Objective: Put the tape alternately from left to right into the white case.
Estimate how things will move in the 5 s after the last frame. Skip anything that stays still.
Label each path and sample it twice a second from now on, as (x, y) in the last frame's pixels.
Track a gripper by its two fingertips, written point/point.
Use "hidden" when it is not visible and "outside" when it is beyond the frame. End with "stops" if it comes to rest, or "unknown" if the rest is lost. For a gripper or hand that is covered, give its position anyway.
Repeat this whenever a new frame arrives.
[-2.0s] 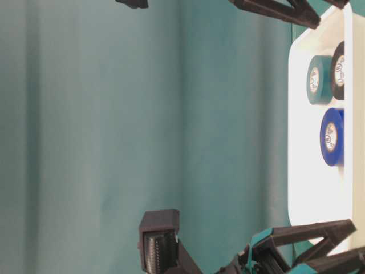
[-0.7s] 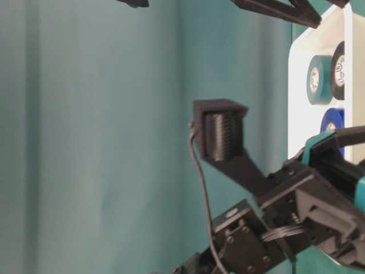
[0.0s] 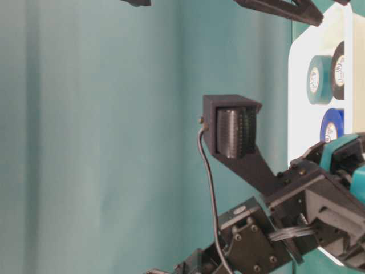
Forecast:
white tape roll: hidden (354, 183) (332, 186) (293, 194) (306, 194) (320, 193) (326, 193) stops
left gripper: (364, 143)/(364, 157) (364, 157)/(364, 174) (325, 186)/(353, 194) (291, 192)/(313, 197) (289, 192)/(311, 197) (287, 192)/(309, 196) (287, 193)/(310, 197) (294, 195)/(321, 203) (318, 209)/(346, 225) (352, 233)/(364, 257) (359, 238)/(364, 264)

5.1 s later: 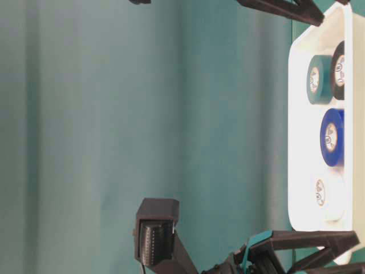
yellow tape roll: hidden hidden hidden hidden hidden hidden (363, 58) (327, 94) (299, 129) (296, 150) (293, 171)
left gripper: (359, 238)/(364, 264) (359, 238)/(364, 264) (358, 236)/(364, 261) (357, 234)/(364, 258) (355, 231)/(364, 252) (355, 231)/(364, 252) (357, 232)/(364, 255) (357, 233)/(364, 255) (358, 233)/(364, 256) (359, 234)/(364, 258) (360, 234)/(364, 260)
right gripper: (322, 22)/(348, 2) outside outside outside outside outside (362, 54)/(364, 43) (319, 96)/(324, 88) (286, 134)/(293, 131) (285, 154)/(291, 152) (284, 174)/(290, 172)

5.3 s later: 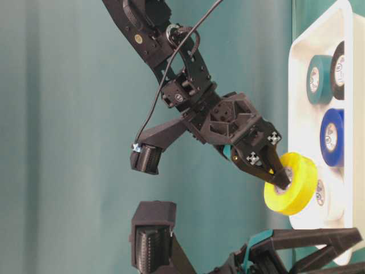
yellow tape roll: (291, 184) (311, 195) (327, 203) stops
right gripper: (283, 186)/(289, 185) (287, 189)/(293, 187) (293, 188)/(302, 186) (300, 163)/(326, 166) (318, 136)/(353, 127) (345, 114)/(364, 92) (355, 107)/(364, 80) stops

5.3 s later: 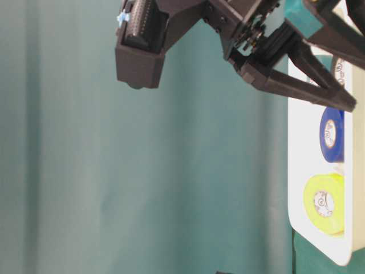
red tape roll: hidden hidden (311, 256) (300, 218) (286, 170) (281, 149) (312, 141) (319, 140) stops
left gripper: outside outside (301, 260)/(308, 267) (291, 220)/(297, 224) (279, 171)/(284, 173) (275, 150)/(280, 151) (269, 153)/(282, 153) (260, 167)/(283, 168) (287, 187)/(319, 201) (320, 207)/(360, 235) (331, 217)/(364, 241)
right gripper: (355, 107)/(364, 80) (355, 107)/(364, 80) (355, 107)/(364, 80) (355, 107)/(364, 81) (356, 113)/(364, 88) stops

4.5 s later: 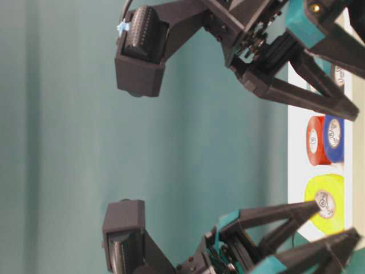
left gripper: (319, 206)/(360, 235) (331, 216)/(364, 240) (319, 233)/(358, 267) (310, 256)/(345, 273) (304, 270)/(338, 273) outside outside outside outside outside outside
right gripper: (357, 116)/(364, 92) (357, 116)/(364, 92) (327, 90)/(364, 66) (306, 69)/(349, 41) (291, 44)/(330, 14) (277, 12)/(314, 0) outside outside outside outside outside

